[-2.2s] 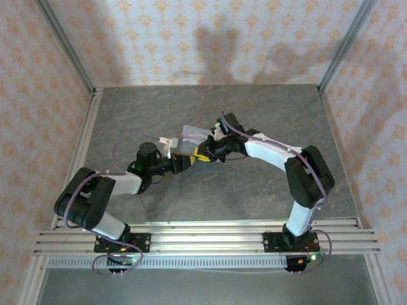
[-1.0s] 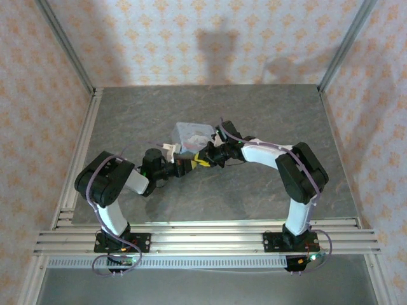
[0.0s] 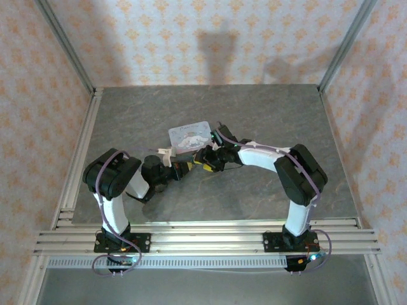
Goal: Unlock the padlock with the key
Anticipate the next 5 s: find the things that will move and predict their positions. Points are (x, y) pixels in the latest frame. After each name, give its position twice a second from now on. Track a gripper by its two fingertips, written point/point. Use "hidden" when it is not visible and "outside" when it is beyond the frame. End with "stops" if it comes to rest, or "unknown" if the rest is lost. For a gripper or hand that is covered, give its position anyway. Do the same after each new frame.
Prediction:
lavender cartoon tin box: (191, 142) (190, 142) (189, 141) (188, 141) (188, 141) (186, 142) (184, 142) (183, 142) (182, 143) (179, 143) (177, 144)
small blue padlock: (193, 162) (191, 161) (190, 159) (189, 159) (189, 159) (186, 160) (184, 161) (183, 161) (183, 162) (181, 163) (179, 164)
small metal key: (193, 166) (192, 165) (191, 165) (190, 164) (189, 165) hidden hidden hidden hidden hidden (177, 169)
robot's left gripper: (191, 165)/(191, 165) (190, 166)/(190, 166) (189, 164)/(189, 164) (187, 165)/(187, 165) (187, 165)/(187, 165) (187, 166)/(187, 166) (185, 166)/(185, 166) (184, 166)/(184, 166) (184, 168)/(184, 168) (183, 168)/(183, 168) (178, 166)/(178, 166)
robot's right gripper: (196, 161)/(204, 166) (192, 159)/(200, 164) (192, 155)/(200, 161) (190, 155)/(199, 161) (190, 151)/(198, 158) (185, 156)/(193, 161) (185, 156)/(192, 162) (183, 155)/(190, 160) (183, 158)/(191, 163) (181, 159)/(186, 161) (181, 159)/(181, 160)

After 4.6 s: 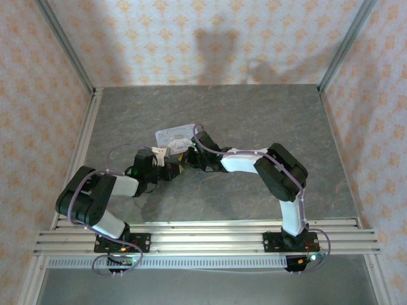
lavender cartoon tin box: (178, 144) (176, 144) (175, 144) (174, 144) (174, 144) (174, 144) (174, 144) (180, 144) (191, 142) (194, 140) (195, 137)
small metal key: hidden (177, 169) (176, 170) (175, 172) (173, 173) (173, 173) (172, 173) (177, 172) (185, 167) (186, 162) (184, 159)
robot's left gripper: (182, 168)/(182, 168) (176, 166)/(176, 166) (175, 168)/(175, 168) (162, 162)/(166, 163) (160, 167)/(163, 167) (154, 167)/(157, 165) (151, 167)/(154, 166) (156, 163)/(159, 161) (161, 156)/(165, 155) (178, 157)/(180, 156) (179, 158)/(181, 156)
robot's right gripper: (182, 160)/(183, 160) (180, 160)/(180, 160) (182, 160)/(182, 160) (186, 162)/(188, 163) (170, 160)/(180, 162) (170, 162)/(181, 163) (170, 162)/(180, 163) (176, 162)/(180, 162) (190, 153)/(193, 155) (186, 155)/(189, 157) (185, 152)/(188, 154)

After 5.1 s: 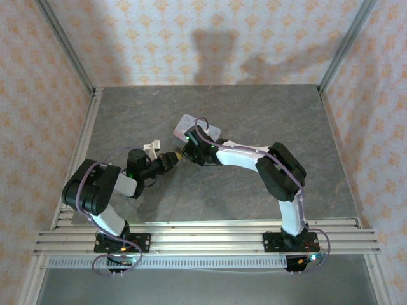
lavender cartoon tin box: (195, 137) (196, 135) (196, 135) (196, 134) (195, 136) (195, 139) (196, 141) (195, 146) (195, 147) stops
small metal key: (184, 158) (184, 157) hidden hidden hidden hidden hidden (191, 171) (191, 172) (191, 175) (192, 176)
robot's left gripper: (179, 158)/(181, 156) (181, 156)/(182, 154) (182, 156)/(183, 155) (183, 155)/(183, 155) (184, 156)/(184, 156) (188, 163)/(188, 163) (191, 166)/(191, 166) (191, 170)/(191, 170) (190, 168)/(191, 168) (188, 173)/(188, 173) (189, 174)/(190, 174)
robot's right gripper: (185, 152)/(188, 154) (185, 151)/(188, 154) (184, 150)/(187, 153) (183, 150)/(186, 153) (184, 151)/(187, 154) (187, 158)/(190, 161) (190, 160)/(195, 163) (190, 162)/(198, 168) (196, 160)/(204, 167) (196, 159)/(204, 165) (192, 158)/(200, 165)

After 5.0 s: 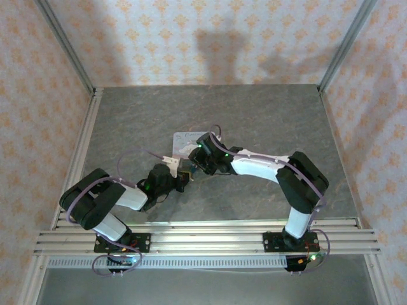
robot's left gripper: (189, 174)/(190, 174) (189, 174)/(190, 174) (188, 171)/(188, 171) (190, 173)/(190, 173) (189, 173)/(189, 173) (189, 174)/(189, 174) (189, 174)/(189, 174) (187, 174)/(187, 174) (179, 172)/(184, 171) (182, 172)/(184, 172) (184, 174)/(187, 173)
robot's right gripper: (192, 158)/(200, 165) (193, 159)/(199, 165) (193, 163)/(201, 167) (195, 167)/(203, 172) (190, 166)/(198, 171) (185, 162)/(193, 168) (187, 165)/(193, 167) stops

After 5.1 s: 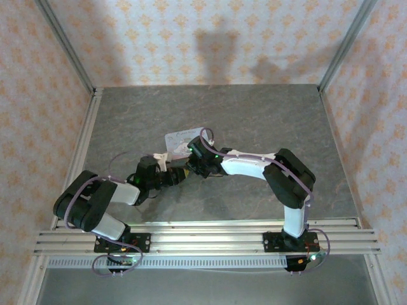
robot's left gripper: (185, 173)/(187, 173) (187, 172)/(187, 172) (186, 170)/(186, 170) (186, 169)/(186, 169) (183, 165)/(187, 165) (183, 167)/(186, 167) (185, 170)/(188, 170) (188, 170)/(188, 170) (189, 171)/(189, 171) (196, 172)/(196, 172) (188, 173)/(188, 173)

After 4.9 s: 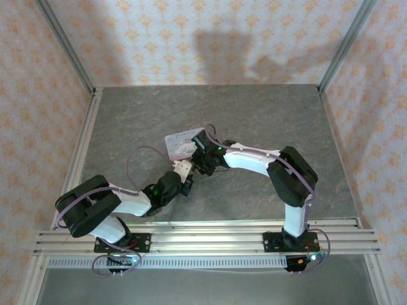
robot's left gripper: (190, 172)/(190, 172) (186, 173)/(186, 173) (181, 171)/(181, 171) (184, 171)/(184, 171) (182, 171)/(182, 171) (180, 169)/(180, 169) (180, 170)/(180, 170) (172, 167)/(179, 167) (173, 174)/(179, 173) (176, 175)/(180, 174) (178, 174)/(181, 174)
robot's right gripper: (192, 165)/(196, 168) (194, 159)/(201, 165) (193, 160)/(200, 166) (189, 162)/(196, 168) (182, 159)/(189, 165) (181, 160)/(187, 165) (181, 161)/(184, 163) (183, 161)/(185, 163) stops

